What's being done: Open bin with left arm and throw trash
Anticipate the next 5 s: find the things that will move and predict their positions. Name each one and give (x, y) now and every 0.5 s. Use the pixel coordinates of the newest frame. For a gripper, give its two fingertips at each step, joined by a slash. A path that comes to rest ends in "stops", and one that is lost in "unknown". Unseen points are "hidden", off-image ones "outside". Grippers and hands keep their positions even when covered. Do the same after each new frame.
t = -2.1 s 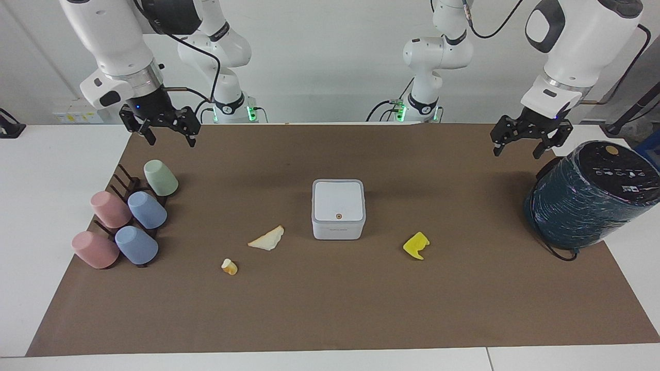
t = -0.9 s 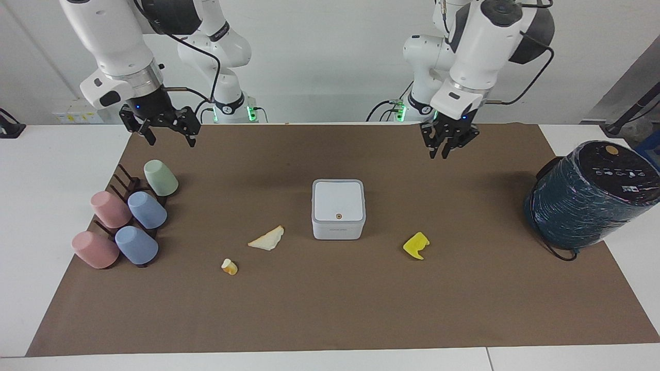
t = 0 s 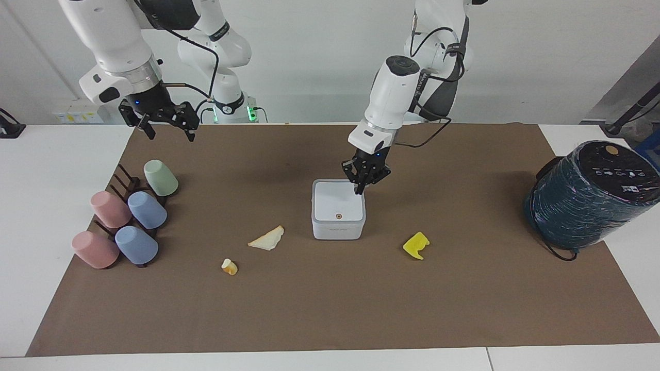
small bread chunk: (229, 267) (229, 267) (229, 267) (229, 267) (229, 267) (237, 269) (238, 268) (254, 249) (297, 215) (330, 197) (326, 193)
yellow peel scrap: (416, 245) (416, 245) (416, 245) (416, 245) (416, 245) (416, 245) (416, 245) (422, 245) (435, 237) (437, 222) (424, 216)
robot's left gripper: (346, 204)/(349, 204) (338, 211)/(341, 211) (355, 209)/(359, 209) (390, 228)/(415, 225) (390, 238)/(419, 238) (394, 242)/(423, 245) (395, 241)/(422, 247) (409, 243)/(414, 245) (445, 239)/(446, 239) (435, 215)/(436, 215) (414, 211)/(415, 211)
robot's right gripper: (150, 134)/(186, 136) (154, 155)/(190, 157) (179, 211)/(212, 211) (200, 247)/(231, 247) (213, 265)/(240, 262) (235, 264)/(237, 264) (237, 262)/(238, 262) (256, 231)/(257, 231) (301, 207)/(302, 207) (332, 191)/(339, 191) (318, 188)/(348, 187)

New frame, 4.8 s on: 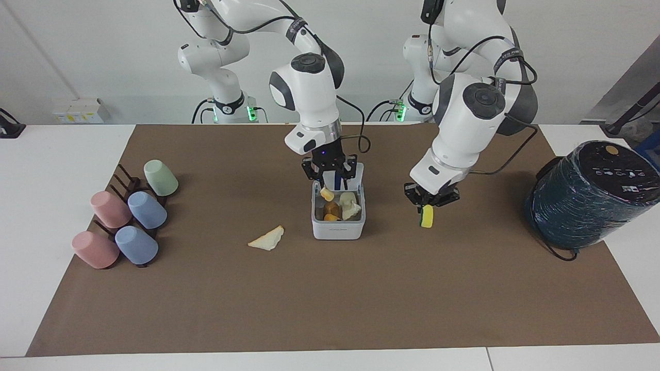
small bread chunk: (327, 194) (325, 193) (324, 204) (321, 211) stops
yellow peel scrap: (427, 215) (420, 217) (417, 217) (387, 214) (345, 197) (328, 199) stops
robot's left gripper: (419, 211)/(420, 211) (409, 213)/(410, 213) (409, 214)/(410, 214) (381, 212)/(382, 212) (339, 194)/(341, 195) (324, 182)/(350, 185) (379, 184)/(413, 184) (475, 181)/(513, 181) (481, 176)/(520, 176) (475, 175)/(513, 176) (462, 171)/(498, 173)
robot's right gripper: (324, 189)/(345, 189) (318, 187)/(349, 186) (323, 185)/(355, 183) (304, 193)/(336, 192) (237, 201)/(270, 202) (210, 212)/(237, 221) (232, 232)/(252, 246) (247, 232)/(258, 252) (253, 236)/(257, 250) (255, 245)/(255, 248) (254, 245)/(254, 247)

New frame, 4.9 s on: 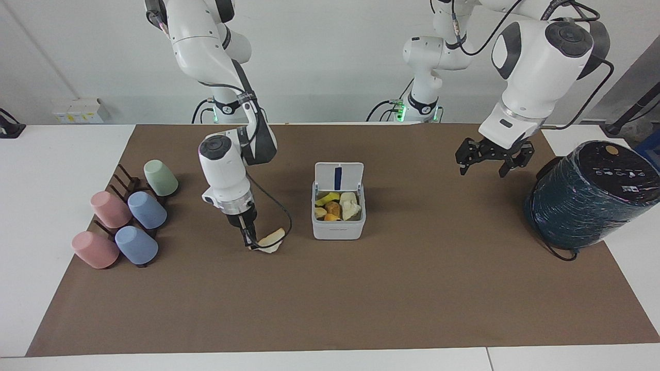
triangular bread piece: (269, 242) (284, 225) (311, 214) (336, 203) (336, 201) (333, 201) stops
robot's right gripper: (254, 246)/(254, 248) (264, 231)/(264, 233) (310, 214)/(310, 215) (328, 207)/(328, 208) (324, 203)/(328, 213) (311, 200)/(319, 220) (272, 191)/(290, 209) (193, 169)/(222, 177) (160, 154)/(194, 161) (144, 156)/(180, 159) (134, 154)/(171, 158)

